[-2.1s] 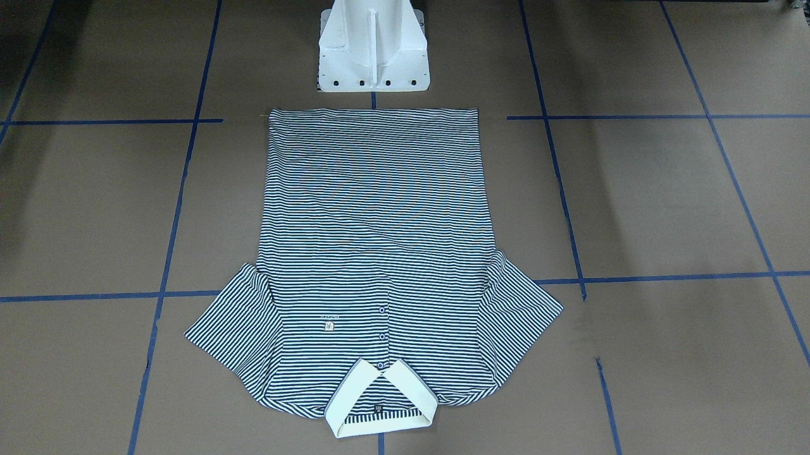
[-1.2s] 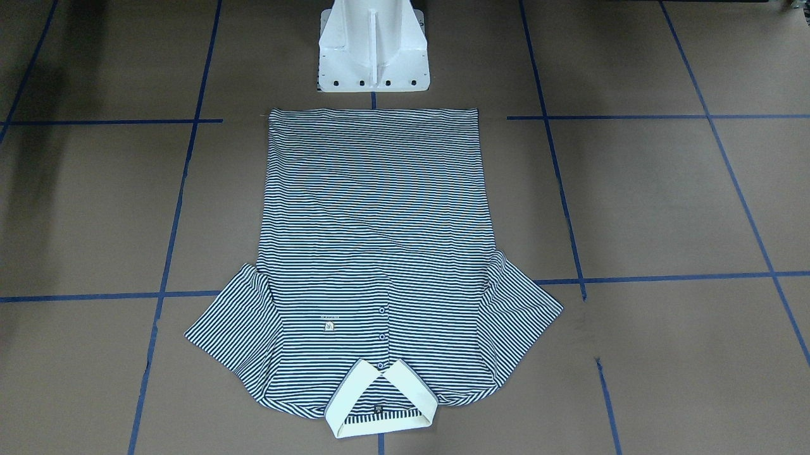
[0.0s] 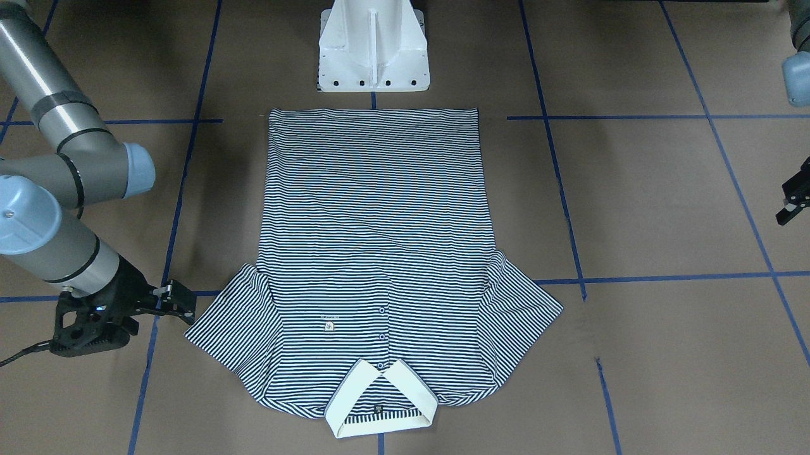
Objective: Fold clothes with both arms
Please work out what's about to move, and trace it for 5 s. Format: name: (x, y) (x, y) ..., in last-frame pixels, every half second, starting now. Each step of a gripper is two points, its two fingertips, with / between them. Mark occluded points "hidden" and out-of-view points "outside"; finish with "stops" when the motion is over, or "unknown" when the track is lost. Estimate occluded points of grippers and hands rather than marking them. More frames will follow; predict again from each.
robot's left gripper: outside/(781, 223) outside/(780, 223) outside/(780, 223) outside/(780, 222) outside/(781, 222) outside/(782, 222) outside/(782, 222) outside/(782, 223) outside/(771, 240) (692, 278)/(641, 275) (598, 296)/(554, 302)
robot's right gripper: (190, 320)/(138, 330) (219, 325)/(170, 333) (218, 328)/(171, 335) (213, 333)/(181, 338) (202, 338)/(201, 338) (229, 330)/(227, 330) (292, 322)/(291, 323) (322, 335)/(321, 336) (339, 329)/(312, 337) (334, 300)/(280, 308) (282, 277)/(225, 282)

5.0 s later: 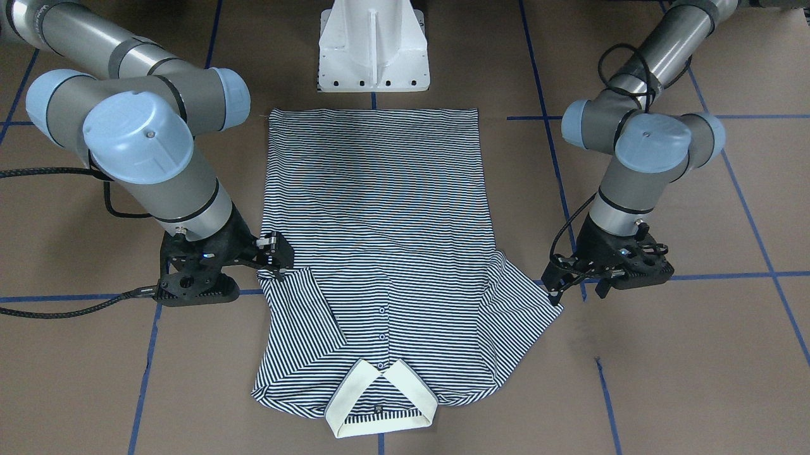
robot's left gripper: (599, 295)/(554, 301) (579, 301)/(537, 308) (569, 305)/(528, 312) (562, 311)/(534, 315) (545, 314)/(540, 315) (509, 317)/(508, 317) (457, 334)/(456, 334) (433, 331)/(432, 331) (437, 329)/(410, 336) (480, 309)/(437, 316) (503, 300)/(461, 307)

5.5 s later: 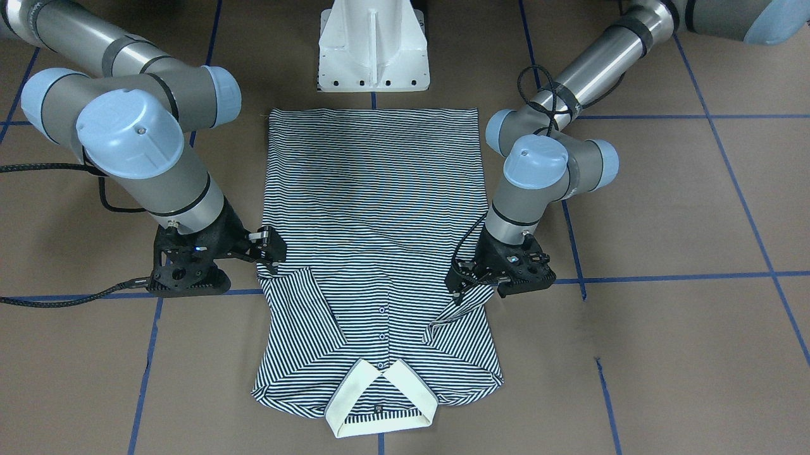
robot's left gripper: (498, 297)/(456, 303) (487, 294)/(445, 299) (471, 287)/(428, 291) (442, 257)/(401, 257) (467, 212)/(424, 212) (509, 169)/(468, 168) (519, 156)/(477, 154) stops
robot's right gripper: (275, 270)/(219, 274) (274, 269)/(218, 273) (272, 269)/(216, 273) (268, 269)/(212, 273) (257, 241)/(204, 244) (276, 169)/(232, 167) (296, 128)/(258, 125) (290, 121)/(253, 119) (291, 118)/(255, 116) (284, 119)/(268, 118) (277, 119)/(276, 119)

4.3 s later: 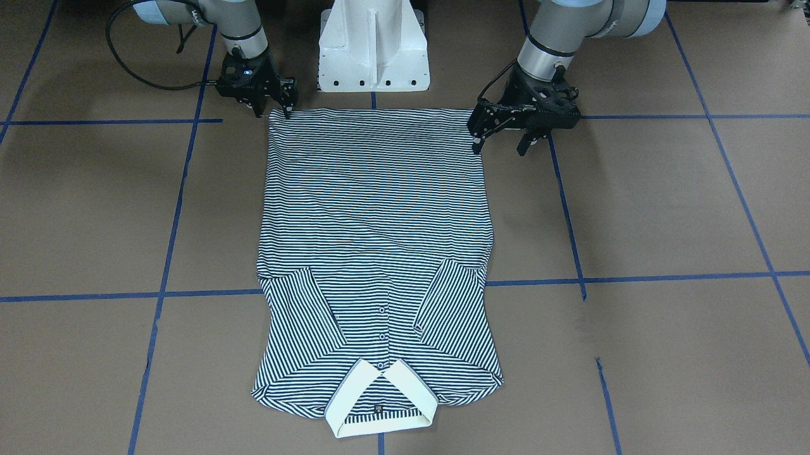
striped polo shirt: (377, 269) (377, 269) (377, 269) (377, 269) (377, 269) (377, 269) (377, 269) (377, 268) (377, 267) (371, 230) (366, 194)
robot's left gripper: (517, 155)/(475, 153) (515, 155)/(473, 153) (507, 150)/(468, 152) (487, 116)/(452, 124) (487, 112)/(453, 122) (488, 112)/(455, 122) (485, 112)/(455, 121) (470, 117)/(466, 119) (463, 111)/(462, 111) (458, 74)/(456, 75) (447, 43)/(446, 43)
robot's right gripper: (291, 118)/(259, 116) (277, 119)/(275, 119) (278, 116)/(278, 116) (279, 114)/(278, 114) (281, 113)/(281, 113) (282, 113)/(281, 113) (282, 113)/(281, 113) (281, 112)/(280, 112) (278, 108)/(277, 108) (263, 76)/(262, 76) (264, 40)/(263, 40)

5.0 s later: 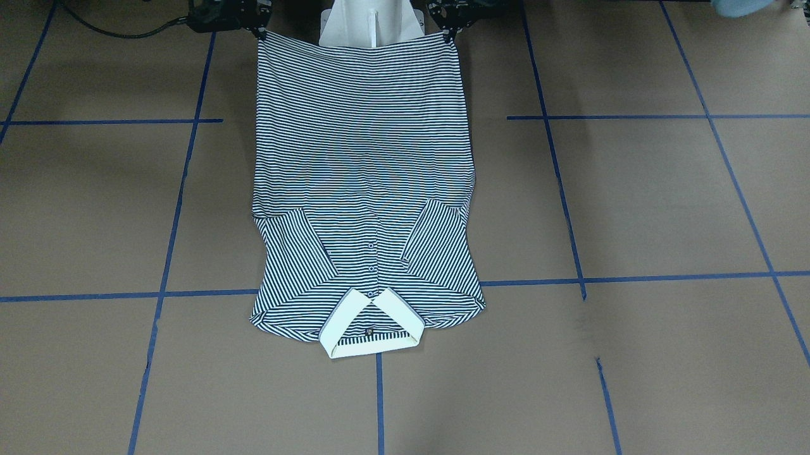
striped polo shirt: (366, 193) (368, 214) (369, 235) (371, 253) (371, 258) stops
robot's left gripper: (447, 43)/(446, 43) (455, 71)/(453, 71) (473, 149)/(471, 149) (488, 210)/(487, 211) (502, 258)/(500, 259) (506, 288)/(504, 289) (496, 295)/(494, 296) (503, 292)/(482, 300) (516, 283)/(474, 299) (506, 270)/(463, 285) (500, 265)/(457, 279)
robot's right gripper: (264, 39)/(263, 40) (264, 86)/(263, 86) (264, 178)/(263, 178) (262, 251)/(261, 251) (242, 302)/(241, 302) (248, 319)/(247, 319) (250, 320)/(249, 320) (256, 317)/(248, 317) (268, 293)/(227, 296) (255, 231)/(211, 233) (277, 215)/(235, 218)

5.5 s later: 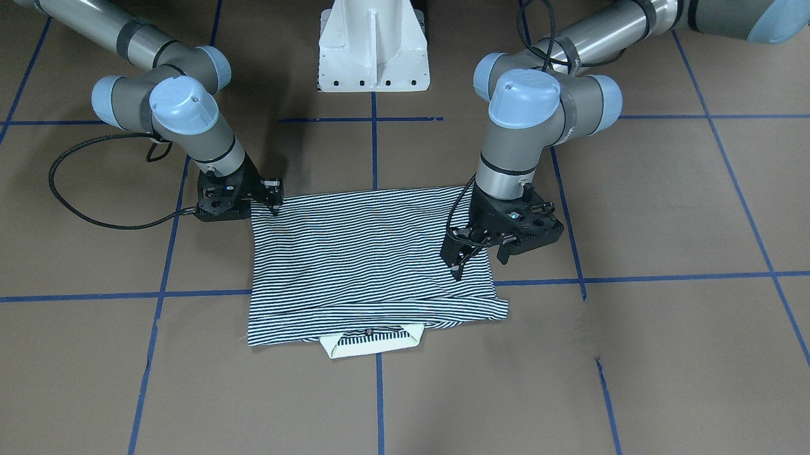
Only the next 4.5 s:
striped polo shirt: (372, 264) (354, 247) (336, 229) (320, 212) (312, 196) (303, 180) (301, 176) (301, 176) (314, 182) (339, 195)
robot's left gripper: (499, 264)/(456, 278) (499, 264)/(456, 278) (496, 262)/(453, 276) (489, 257)/(445, 269) (472, 242)/(430, 253) (443, 178)/(406, 193) (436, 162)/(404, 178) (431, 169)/(414, 177) (432, 181)/(431, 181) (459, 221)/(458, 222)
robot's right gripper: (278, 213)/(249, 215) (270, 211)/(263, 211) (258, 198)/(257, 198) (248, 115)/(248, 115) (267, 72)/(257, 73) (282, 90)/(245, 92) (279, 104)/(240, 107) (279, 104)/(241, 107) (279, 105)/(241, 108) (276, 111)/(238, 114)

